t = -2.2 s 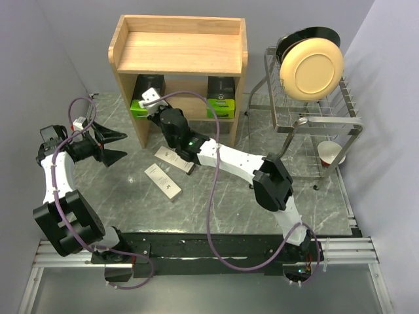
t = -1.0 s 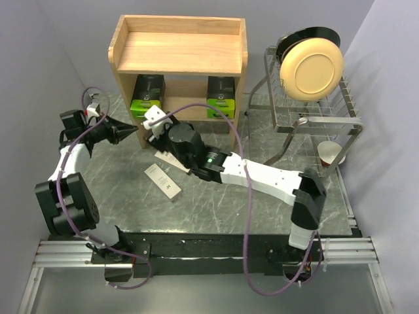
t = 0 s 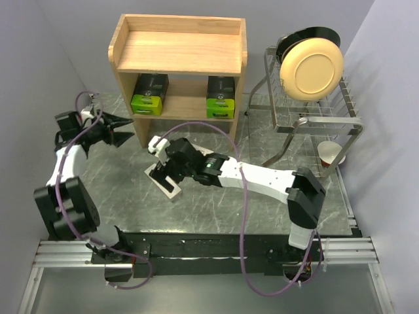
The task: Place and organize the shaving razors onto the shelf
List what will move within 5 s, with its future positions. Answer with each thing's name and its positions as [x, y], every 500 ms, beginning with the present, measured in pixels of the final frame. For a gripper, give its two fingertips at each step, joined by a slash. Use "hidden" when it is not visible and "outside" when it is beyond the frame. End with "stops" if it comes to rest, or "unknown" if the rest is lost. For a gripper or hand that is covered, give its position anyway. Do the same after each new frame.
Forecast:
white Harry's razor box: [163, 181] [163, 181] [163, 179] [159, 135] [185, 57] [201, 32] [206, 35] [203, 48] stops
robot's left gripper: [132, 135]/[131, 122] [125, 159]/[127, 142] [122, 161]/[123, 143] [109, 148]/[113, 132] [107, 152]/[114, 137] [109, 158]/[116, 142] [113, 164]/[118, 147] [99, 141]/[109, 125] [117, 68]/[118, 68] [178, 46]/[178, 46] [191, 45]/[191, 45]
robot's right gripper: [160, 184]/[173, 164] [161, 197]/[176, 182] [166, 195]/[176, 186] [166, 161]/[177, 148] [178, 70]/[196, 64] [190, 55]/[208, 54] [198, 59]/[215, 58] [194, 51]/[217, 51] [212, 36]/[238, 36] [230, 78]/[255, 73] [260, 81]/[285, 80]

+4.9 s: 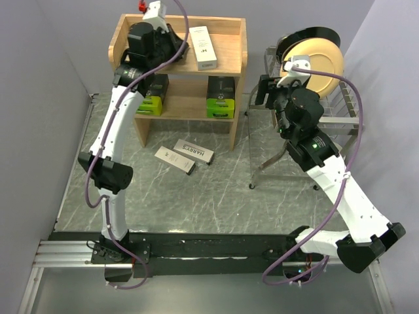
white Harry's razor box: [203, 48] [220, 49] [232, 52] [231, 49] stops
white Harry's razor box: [175, 160] [175, 160] [175, 160] [175, 160] [175, 160] [175, 160] [175, 160] [175, 160] [175, 164] [179, 189] [183, 192]
robot's left gripper: [189, 45]/[189, 45] [211, 45]/[211, 45] [220, 47]/[221, 47] [210, 48]/[215, 47] [171, 64]/[185, 64] [134, 127]/[158, 134] [124, 150]/[148, 161] [123, 149]/[147, 158] [122, 147]/[146, 156] [122, 149]/[143, 166] [148, 169]/[155, 191]
robot's right gripper: [259, 81]/[284, 79] [260, 87]/[284, 86] [228, 84]/[240, 82] [222, 67]/[229, 67] [219, 82]/[229, 80] [177, 161]/[189, 144] [172, 174]/[181, 157] [179, 173]/[190, 158] [187, 180]/[191, 167] [202, 195]/[197, 182] [204, 192]/[201, 168]

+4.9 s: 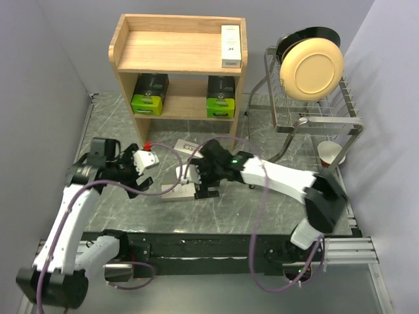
white Harry's razor box: [183, 192] [183, 192] [183, 192] [181, 191] [185, 164] [179, 109] [167, 48] [172, 37] [177, 46] [179, 50] [182, 50]
robot's left gripper: [139, 165]/[149, 187] [174, 175]/[178, 195] [182, 180]/[187, 199] [185, 184]/[188, 197] [191, 158]/[197, 171] [185, 112]/[196, 125] [156, 49]/[175, 60] [169, 28]/[188, 35] [167, 41]/[185, 46] [172, 41]/[188, 46] [176, 31]/[196, 34]
robot's right gripper: [203, 194]/[199, 172] [211, 182]/[219, 157] [222, 172]/[234, 152] [225, 175]/[238, 155] [220, 163]/[235, 143] [217, 142]/[234, 121] [226, 144]/[244, 124] [226, 153]/[244, 135] [228, 154]/[245, 137] [228, 153]/[246, 137] [231, 153]/[249, 138]

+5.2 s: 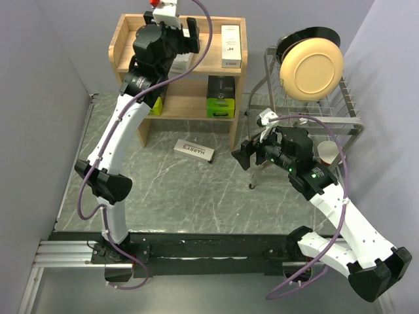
robot's left gripper: [172, 24]/[198, 28] [148, 33]/[149, 33] [172, 69]/[172, 69] [185, 70]/[185, 70] [193, 66]/[193, 66] [174, 101]/[190, 125] [195, 148]/[196, 172] [209, 139]/[206, 160] [205, 145]/[200, 164] [204, 143]/[199, 161] [208, 148]/[203, 166]

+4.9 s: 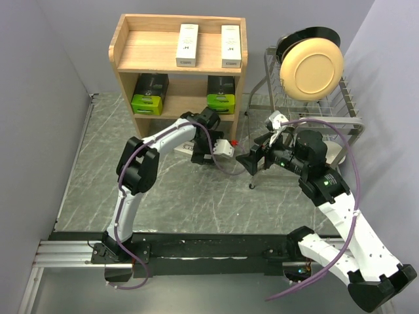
white Harry's razor box: [194, 151] [198, 153] [199, 161] [199, 161] [199, 161] [199, 161] [198, 162] [198, 162] [195, 162] [189, 172] [183, 180]
robot's left gripper: [207, 147]/[202, 165] [206, 152]/[202, 170] [204, 165]/[201, 182] [197, 164]/[197, 186] [195, 160]/[211, 174] [190, 170]/[208, 176] [189, 172]/[208, 175] [191, 172]/[210, 175] [192, 173]/[204, 175] [185, 188]/[192, 183] [181, 200]/[183, 190]
robot's right gripper: [237, 156]/[253, 140] [237, 155]/[254, 139] [237, 157]/[253, 141] [236, 158]/[252, 142] [236, 158]/[253, 142] [240, 156]/[257, 141] [240, 157]/[257, 141] [240, 157]/[257, 142] [239, 157]/[256, 142] [232, 157]/[248, 144] [200, 174]/[213, 168]

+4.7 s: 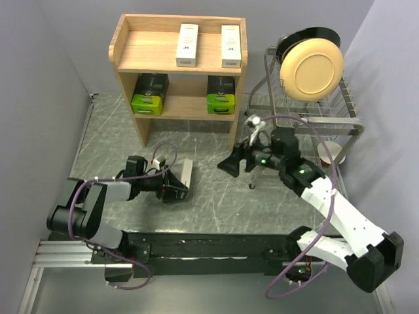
white Harry's razor box: [185, 178] [181, 182] [171, 181] [171, 181] [171, 181] [171, 181] [171, 165] [169, 140] [151, 84] [138, 68] [142, 80]
robot's left gripper: [184, 198]/[188, 189] [176, 200]/[178, 189] [144, 194]/[148, 175] [134, 160]/[141, 157] [153, 173]/[163, 183] [157, 180]/[165, 192] [158, 183]/[162, 188] [159, 150]/[164, 157] [137, 102]/[140, 102] [133, 83]/[134, 82] [137, 97]/[137, 96]
robot's right gripper: [218, 165]/[232, 154] [196, 176]/[212, 178] [198, 171]/[215, 175] [202, 161]/[219, 164] [209, 157]/[225, 160] [215, 155]/[230, 159] [213, 154]/[229, 156] [208, 151]/[224, 150] [205, 151]/[222, 148] [204, 154]/[221, 150] [190, 139]/[204, 128]

